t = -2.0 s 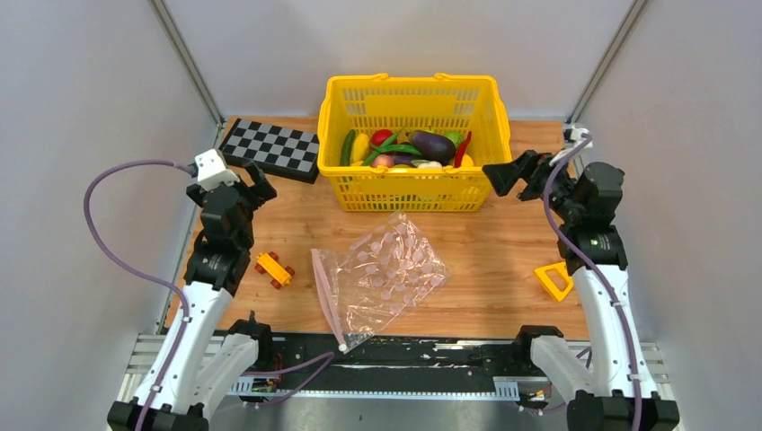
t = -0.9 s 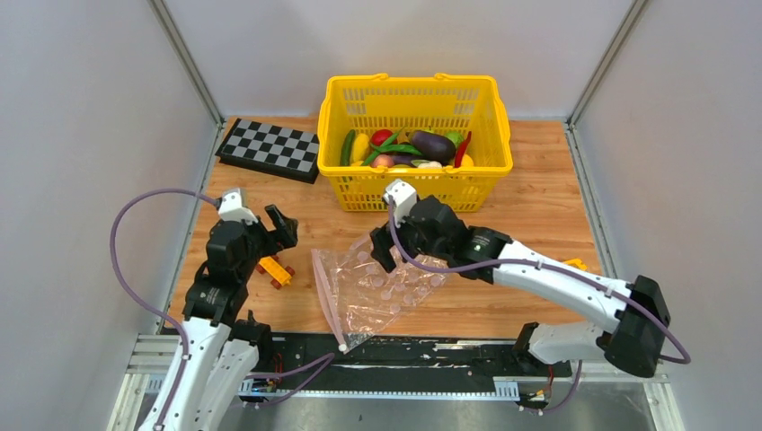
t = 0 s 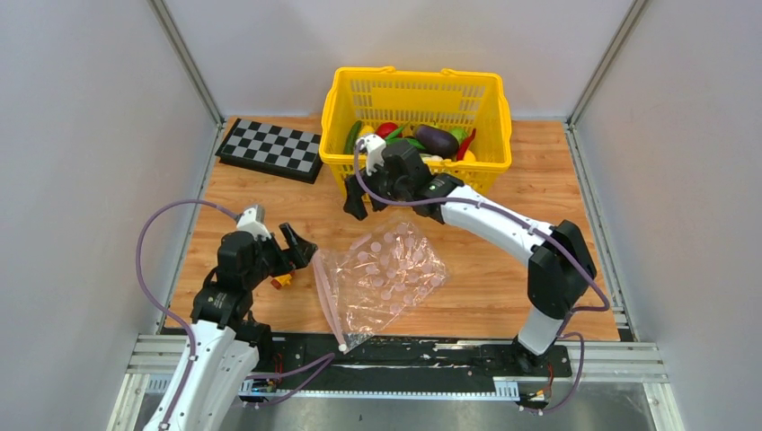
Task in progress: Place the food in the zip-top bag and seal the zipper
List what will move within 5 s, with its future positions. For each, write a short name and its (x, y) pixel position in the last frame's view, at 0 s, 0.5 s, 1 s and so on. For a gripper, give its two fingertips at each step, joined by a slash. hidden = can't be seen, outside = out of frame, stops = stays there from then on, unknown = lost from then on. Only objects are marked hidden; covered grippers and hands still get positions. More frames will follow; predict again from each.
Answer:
clear zip-top bag: (375, 279) (375, 279) (376, 278) (380, 275) (384, 271) (384, 269) (383, 268) (385, 267) (388, 266) (382, 255) (382, 254)
robot's left gripper: (288, 254)/(314, 246) (275, 251)/(299, 238) (258, 258)/(282, 240) (257, 260)/(280, 241) (259, 260)/(283, 241) (275, 257)/(300, 243) (280, 253)/(304, 240) (267, 257)/(292, 241) (271, 258)/(295, 243) (298, 246)/(320, 240) (340, 253)/(360, 260)
robot's right gripper: (345, 209)/(367, 193) (335, 287)/(351, 271) (323, 304)/(339, 288) (326, 299)/(337, 289) (335, 293)/(337, 291) (343, 282)/(344, 282) (331, 290)/(351, 273) (338, 290)/(355, 277) (348, 281)/(350, 280) (359, 253)/(360, 253) (364, 247)/(365, 247)

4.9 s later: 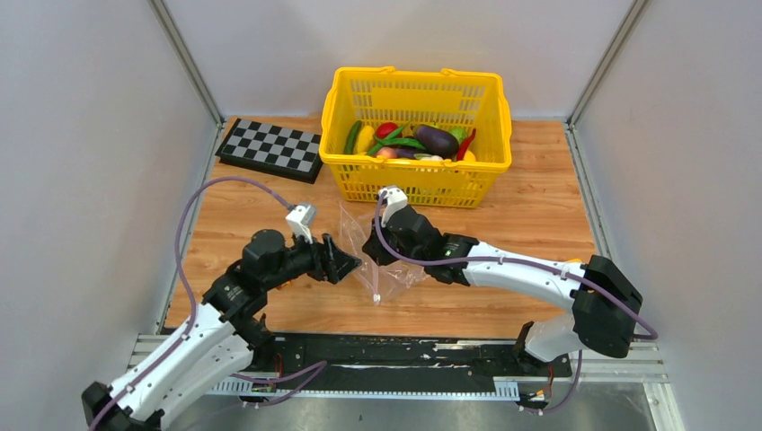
clear zip-top bag: (382, 254) (380, 256) (372, 261) (306, 244) (326, 246) (359, 251) (371, 250) (371, 247) (384, 243) (374, 244) (357, 248)
robot's left gripper: (339, 252)/(359, 260) (331, 252)/(346, 254) (332, 246)/(332, 246) (287, 212)/(287, 212) (336, 235)/(336, 235) (385, 231)/(385, 231) (390, 226)/(390, 226) (386, 222)/(386, 222) (382, 220)/(382, 220) (368, 207)/(368, 207) (361, 224)/(361, 224)
robot's right gripper: (364, 247)/(365, 247) (361, 249)/(362, 249) (343, 256)/(344, 255) (308, 241)/(308, 240) (379, 240)/(380, 239) (407, 235)/(419, 232) (396, 235)/(417, 231) (377, 235)/(391, 232) (409, 235)/(411, 234) (365, 226)/(368, 225) (365, 231)/(368, 231)

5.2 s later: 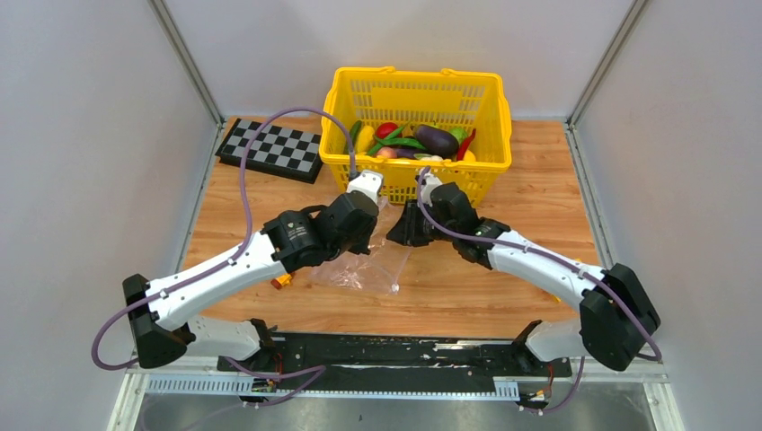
clear zip-top bag: (362, 254) (364, 253) (365, 252) (364, 252) (362, 252) (354, 242) (298, 200) (327, 240) (343, 252) stops
white cauliflower: (430, 161) (430, 161) (430, 161) (433, 162) (457, 172) (499, 202) (499, 202) (499, 202) (499, 194) (499, 180) (494, 168)
yellow plastic basket: (416, 137) (416, 137) (416, 137) (419, 137) (444, 145) (492, 170) stops
robot's left gripper: (367, 233)/(367, 233) (379, 222)/(379, 222) (372, 230)/(372, 230) (371, 231)/(371, 231) (370, 232)/(370, 232) (365, 233)/(365, 233) (288, 182)/(288, 182) (352, 232)/(352, 232) (368, 237)/(368, 237) (367, 243)/(367, 243) (361, 243)/(361, 243)
robot's right gripper: (387, 236)/(390, 236) (393, 239)/(408, 233) (442, 140)/(472, 137) (457, 125)/(482, 125) (488, 158)/(518, 165) (501, 168)/(532, 176) (489, 195)/(519, 202) (482, 207)/(509, 211) (492, 200)/(505, 202) (495, 180)/(509, 183) (492, 164)/(505, 167)

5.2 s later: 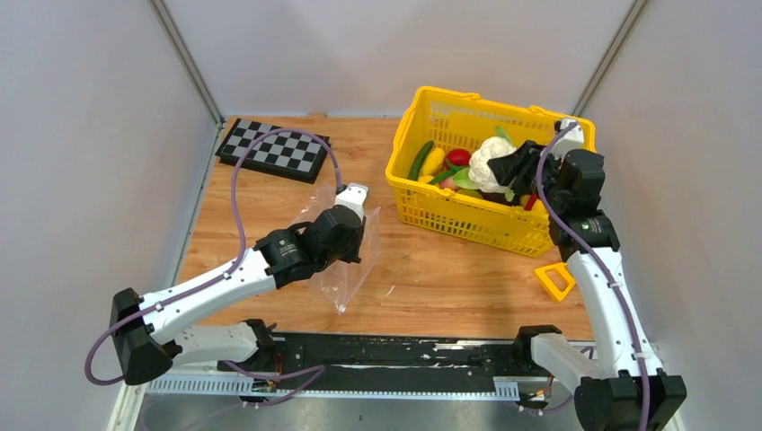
clear zip-top bag: (341, 250) (343, 251) (348, 254) (352, 253) (355, 249) (355, 247) (354, 244) (352, 244) (352, 246) (354, 250) (360, 256)
white cauliflower: (493, 164) (466, 180) (422, 214) (400, 227) (396, 223) (395, 223) (392, 226) (392, 228) (394, 230) stops
robot's left gripper: (360, 242)/(360, 242) (356, 243)/(356, 243) (363, 242)/(363, 242) (372, 238)/(372, 238) (373, 225)/(373, 225) (370, 218)/(370, 218) (375, 220)/(375, 220) (379, 218)/(379, 218) (386, 219)/(386, 219) (390, 224)/(390, 224) (394, 224)/(394, 224)
robot's right gripper: (492, 161)/(504, 163) (474, 176)/(483, 173) (440, 215)/(445, 207) (396, 228)/(404, 219) (396, 225)/(404, 217) (401, 225)/(411, 219) (394, 232)/(404, 223) (388, 232)/(398, 224) (393, 234)/(402, 224) (398, 234)/(408, 225) (395, 240)/(404, 229)

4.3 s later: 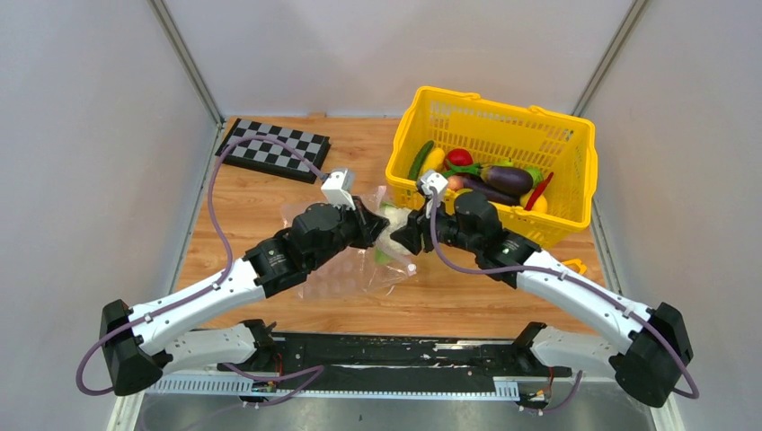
clear zip-top bag: (351, 248) (357, 253) (363, 257) (365, 257) (365, 262) (368, 259) (373, 260) (381, 243) (380, 235) (374, 234) (371, 234)
white cauliflower: (393, 231) (397, 233) (401, 236) (404, 242) (408, 250) (406, 257) (397, 267) (396, 243) (384, 241) (369, 247) (355, 242)
robot's left gripper: (388, 221)/(388, 221) (392, 222)/(392, 222) (392, 227)/(392, 227) (397, 225)/(397, 225) (401, 229)/(401, 229) (403, 231)/(403, 231) (409, 236)/(409, 236) (412, 235)/(412, 235) (399, 221)/(399, 221) (378, 211)/(378, 211) (375, 209)/(375, 209)
robot's right gripper: (392, 235)/(401, 225) (395, 237)/(404, 226) (401, 237)/(411, 226) (401, 253)/(408, 240) (407, 265)/(412, 249) (408, 274)/(411, 257) (403, 281)/(404, 264) (399, 248)/(406, 232) (389, 242)/(404, 222) (404, 236)/(420, 211) (399, 236)/(406, 228)

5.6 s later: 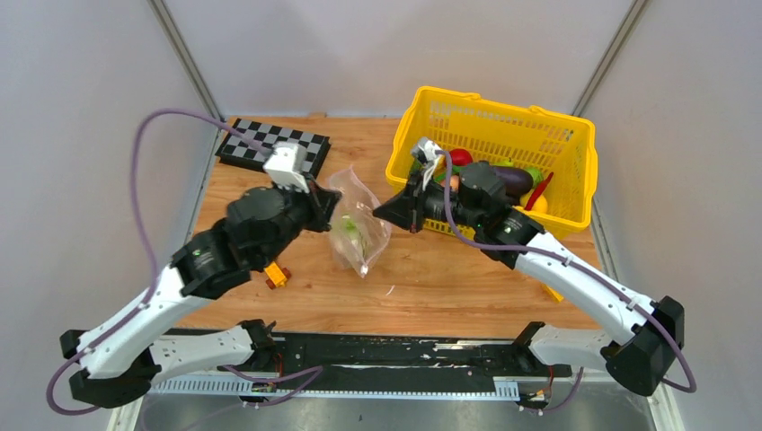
clear zip-top bag: (356, 224) (320, 243) (362, 246) (363, 249) (363, 252) (343, 244) (322, 236) (301, 227) (339, 234) stops
white cauliflower: (349, 236) (285, 267) (341, 253) (341, 255) (339, 257) (322, 257) (304, 256) (285, 256) (320, 257) stops
robot's left gripper: (341, 194)/(341, 194) (349, 193)/(349, 193) (379, 217)/(379, 217) (392, 225)/(392, 225) (372, 230)/(389, 236) (372, 244)/(372, 245) (330, 209)/(330, 209) (281, 193)/(281, 193) (339, 210)/(339, 210) stops
robot's right gripper: (373, 212)/(373, 211) (370, 211)/(371, 211) (406, 227)/(408, 226) (407, 226)/(412, 225) (404, 226)/(404, 226) (397, 230)/(398, 230) (353, 204)/(354, 204) (322, 189)/(322, 189) (381, 200)/(382, 199) (381, 207)/(390, 201) (448, 148)/(471, 144)

